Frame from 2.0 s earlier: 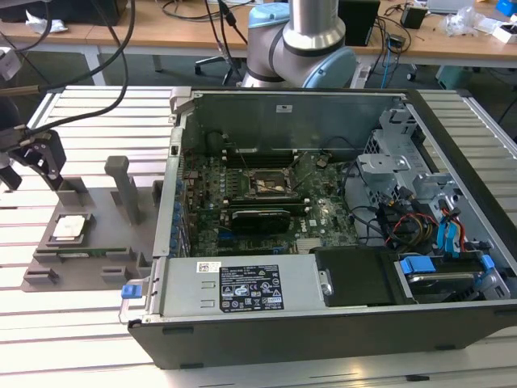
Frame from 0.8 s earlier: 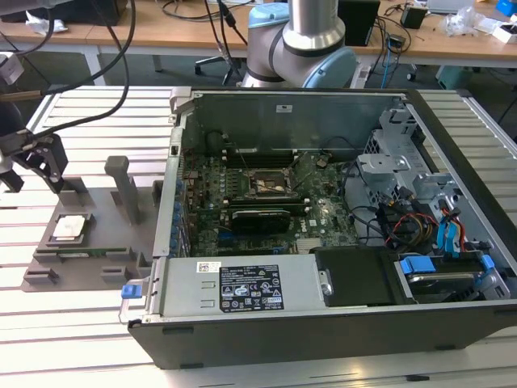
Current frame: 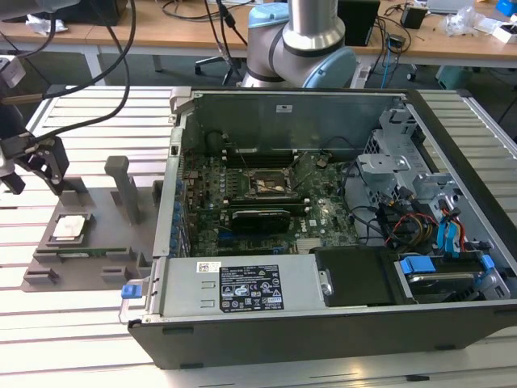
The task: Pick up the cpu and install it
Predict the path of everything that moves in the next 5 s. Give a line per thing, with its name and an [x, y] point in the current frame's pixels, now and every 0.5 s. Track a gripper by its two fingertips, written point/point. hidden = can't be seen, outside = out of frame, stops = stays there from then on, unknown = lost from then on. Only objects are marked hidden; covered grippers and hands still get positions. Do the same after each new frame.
gripper: [64, 192]/[28, 192] [66, 194]/[30, 193] [71, 197]/[35, 197] [73, 201]/[36, 203] [76, 203]/[39, 205] [79, 206]/[42, 208] [80, 208]/[44, 210] [84, 215]/[49, 217] [87, 219]/[52, 221] [89, 221]/[54, 223] [90, 224]/[56, 226]

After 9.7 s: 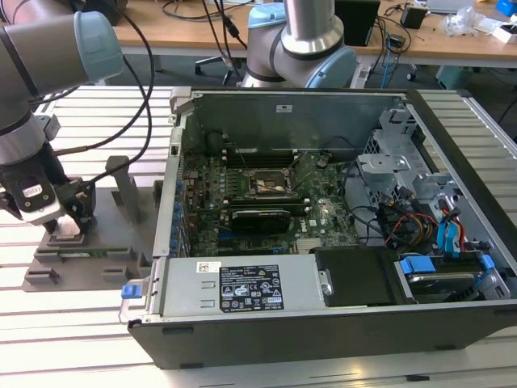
square silver CPU: [68, 226] [66, 223] [64, 220] [62, 217] [60, 214] [58, 211] [56, 208] [53, 206] [51, 203] [49, 200] [47, 198]
gripper: [88, 229]/[61, 231] [86, 226]/[58, 227] [84, 223]/[56, 224] [83, 220]/[54, 222] [81, 218]/[53, 220] [80, 216]/[51, 217] [78, 213]/[49, 214] [76, 210]/[47, 212] [75, 207]/[45, 208] [73, 204]/[43, 206] [71, 202]/[41, 203]

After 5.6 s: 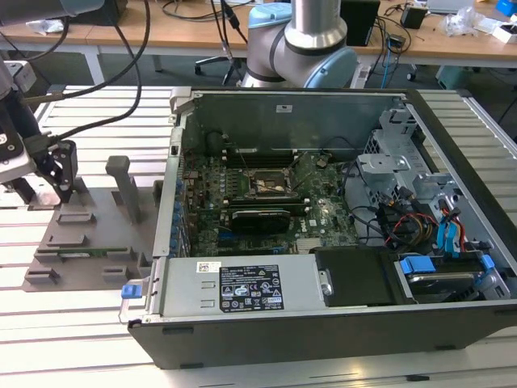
square silver CPU: [45, 196] [43, 193] [41, 189] [39, 186] [36, 183] [34, 179] [31, 176] [29, 173] [26, 168] [23, 163] [20, 158]
gripper: [70, 200]/[40, 201] [69, 197]/[38, 198] [67, 195]/[36, 196] [65, 192]/[34, 193] [63, 188]/[31, 189] [61, 184]/[28, 185] [58, 180]/[25, 182] [56, 177]/[23, 179] [54, 173]/[20, 175] [51, 169]/[17, 170] [49, 165]/[14, 166]

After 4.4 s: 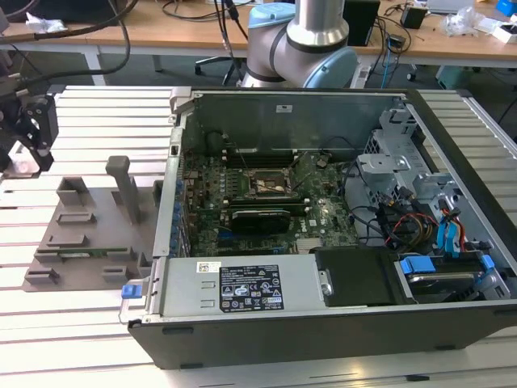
square silver CPU: [23, 164] [20, 159] [17, 154] [15, 151] [13, 148] [10, 145] [8, 141] [7, 140] [6, 138] [4, 134] [14, 133]
gripper: [52, 170]/[18, 171] [49, 166]/[15, 167] [46, 160]/[10, 161] [44, 157]/[8, 158] [42, 154]/[6, 155] [40, 151]/[4, 152] [37, 147]/[0, 148] [37, 146]/[0, 147] [37, 143]/outside [36, 141]/outside [40, 141]/[3, 142]

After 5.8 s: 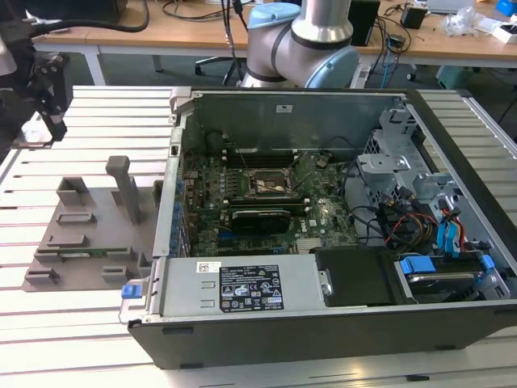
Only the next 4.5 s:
square silver CPU: [35, 133] [44, 133] [54, 133] [64, 133] [75, 133] [86, 133] [97, 133] [108, 133] [122, 133] [133, 133]
gripper: [65, 140]/[29, 141] [76, 140]/[40, 141] [84, 140]/[48, 141] [91, 140]/[55, 141] [101, 140]/[64, 141] [115, 140]/[79, 141] [123, 139]/[88, 140] [134, 139]/[98, 140] [146, 139]/[111, 140] [159, 139]/[124, 140]

